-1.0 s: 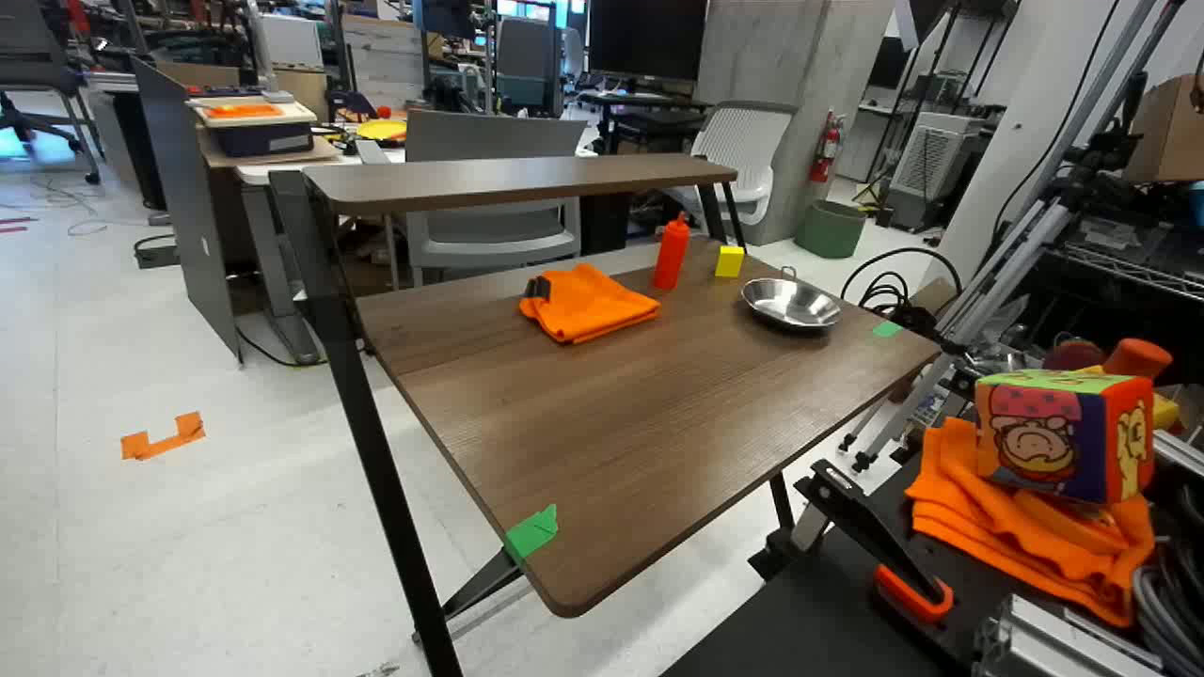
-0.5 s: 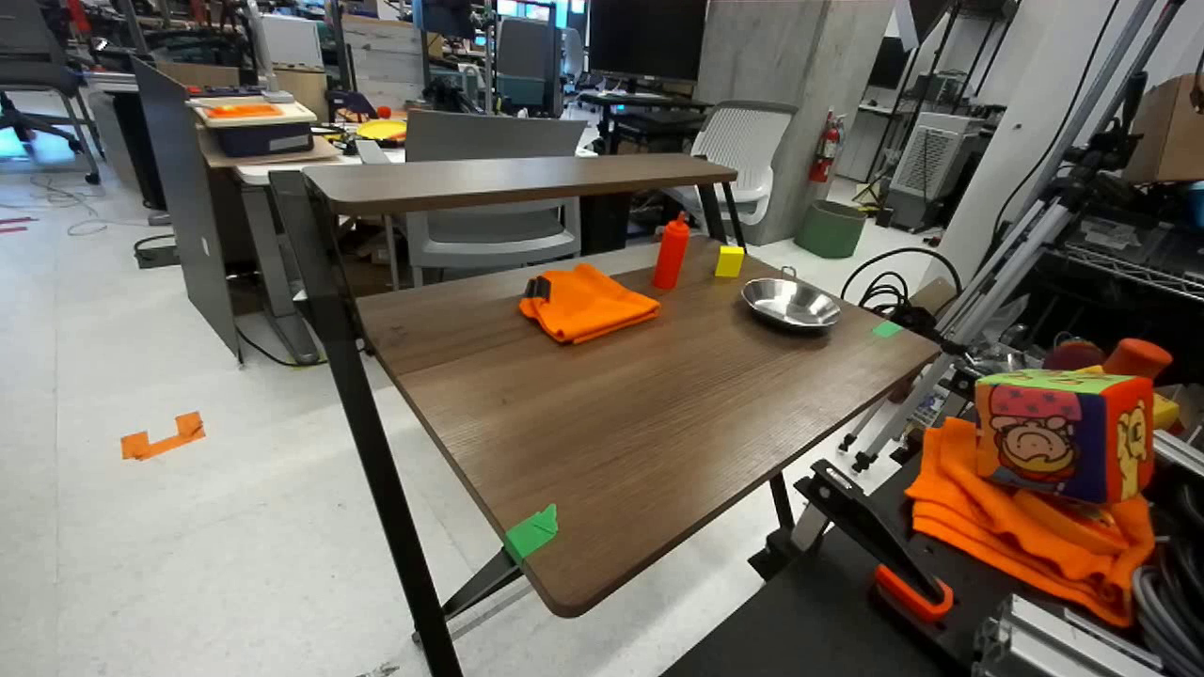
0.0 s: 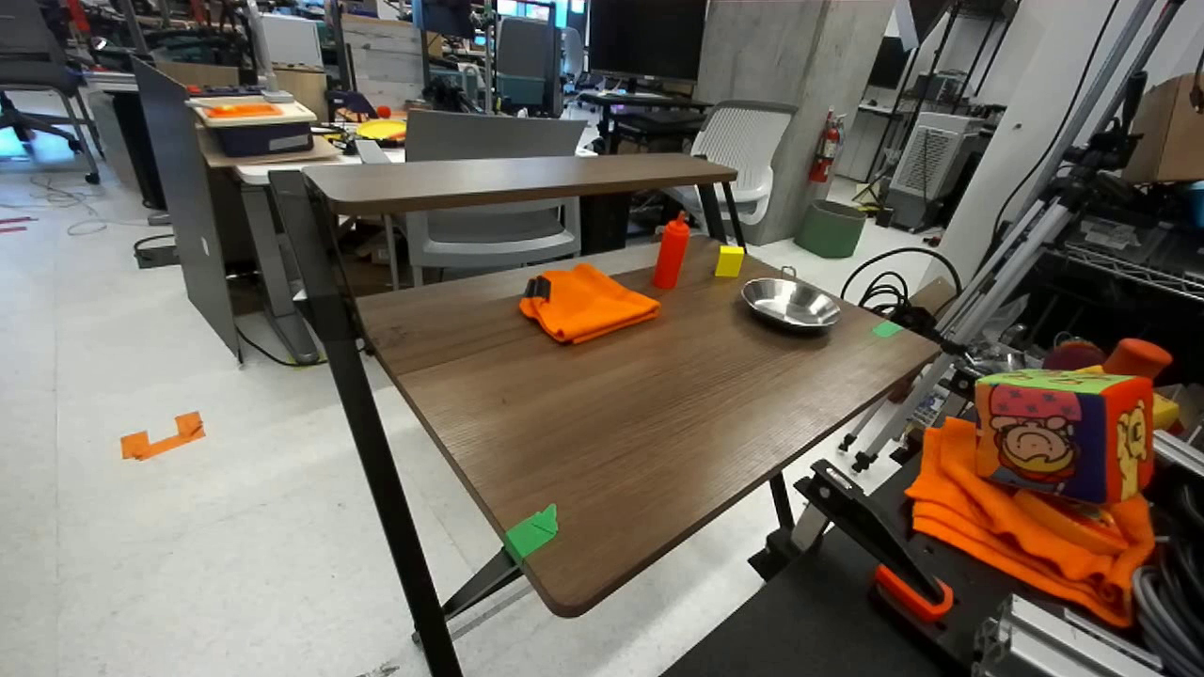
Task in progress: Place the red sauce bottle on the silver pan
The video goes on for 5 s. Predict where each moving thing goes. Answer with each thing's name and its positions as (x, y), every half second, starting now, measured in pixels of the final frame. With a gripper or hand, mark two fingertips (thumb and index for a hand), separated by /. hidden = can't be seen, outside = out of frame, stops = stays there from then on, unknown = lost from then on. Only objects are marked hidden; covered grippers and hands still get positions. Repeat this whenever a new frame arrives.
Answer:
red sauce bottle: (672, 254) (672, 254) (672, 254) (672, 254) (672, 254) (674, 253) (677, 251) (678, 247) (666, 202) (712, 201) (770, 230)
human hand: outside (1181, 312)/(1168, 331) (1143, 315)/(1115, 339) outside outside outside outside outside outside outside outside
gripper: outside (885, 77)/(775, 53) (814, 106)/(731, 86) (763, 147)/(695, 136) (725, 194)/(664, 196) (717, 227)/(660, 234) (709, 236)/(664, 244) (697, 243)/(675, 247) (684, 194)/(663, 199) (728, 186)/(705, 191) (794, 229)/(767, 228)

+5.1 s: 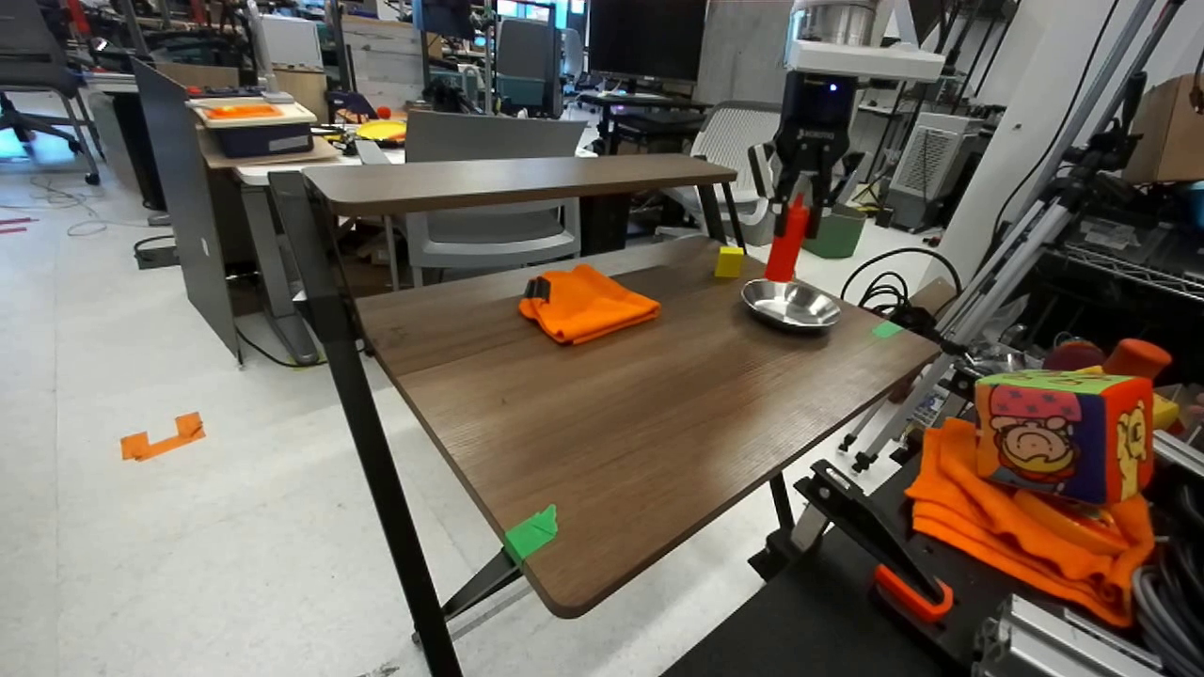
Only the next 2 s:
red sauce bottle: (786, 241) (828, 255) (826, 273) (805, 280) (800, 283)
gripper: (808, 238)/(781, 236) (850, 252)/(822, 250) (845, 272)/(817, 271) (824, 278)/(797, 277) (817, 283)/(789, 281)

